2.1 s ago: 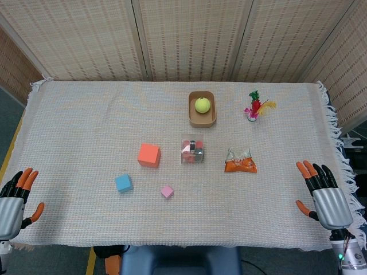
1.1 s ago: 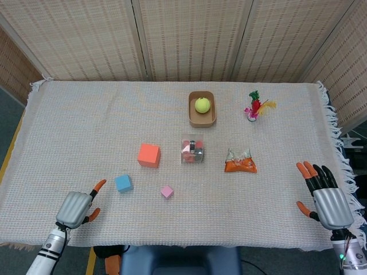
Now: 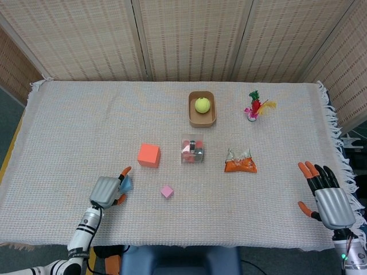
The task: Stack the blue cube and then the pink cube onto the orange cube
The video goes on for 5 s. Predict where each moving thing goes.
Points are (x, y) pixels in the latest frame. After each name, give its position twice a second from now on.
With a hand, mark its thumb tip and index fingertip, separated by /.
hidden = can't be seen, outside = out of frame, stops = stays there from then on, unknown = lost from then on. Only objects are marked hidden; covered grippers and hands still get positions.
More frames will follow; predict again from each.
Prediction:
blue cube: (124, 183) (123, 182) (121, 176) (130, 164) (144, 154) (150, 151) stops
left robot hand: (124, 195)/(130, 167) (122, 191)/(125, 170) (119, 185)/(123, 166) (127, 173)/(134, 155) (140, 162)/(150, 146) (145, 159)/(156, 143) (146, 159)/(157, 143) (145, 160)/(155, 144) (144, 160)/(155, 143) (144, 161)/(157, 140) (139, 175)/(153, 153)

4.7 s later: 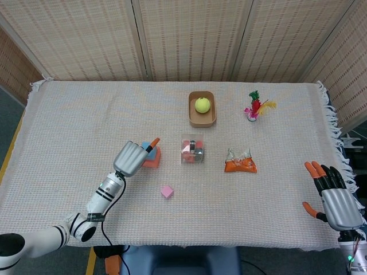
pink cube: (167, 192) (167, 192) (167, 192) (167, 192) (167, 192) (167, 192) (166, 195) (160, 192) (141, 181) (135, 167) (138, 154)
left robot hand: (144, 161)/(159, 139) (136, 184)/(150, 163) (134, 201)/(148, 181) (145, 203)/(159, 185) (155, 200)/(169, 183) (159, 199)/(171, 185) (161, 198)/(170, 187) (156, 196)/(164, 185) (137, 185)/(145, 172) (132, 172)/(138, 158) (135, 159)/(140, 145)
right robot hand: (304, 203)/(306, 163) (302, 206)/(304, 165) (301, 208)/(302, 167) (300, 208)/(301, 168) (302, 207)/(303, 167) (302, 207)/(303, 167) (302, 207)/(303, 167) (301, 207)/(302, 167) (300, 208)/(299, 168) (300, 207)/(300, 167) (301, 205)/(302, 165)

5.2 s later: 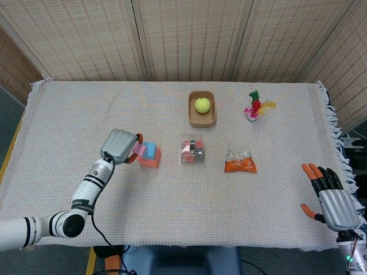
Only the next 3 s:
pink cube: (139, 149) (140, 144) (145, 146) (147, 148) stops
left robot hand: (136, 155)/(141, 141) (137, 150)/(142, 136) (142, 152)/(147, 138) (144, 153)/(149, 139) (144, 152)/(149, 139) (145, 153)/(151, 137) (145, 158)/(154, 140)

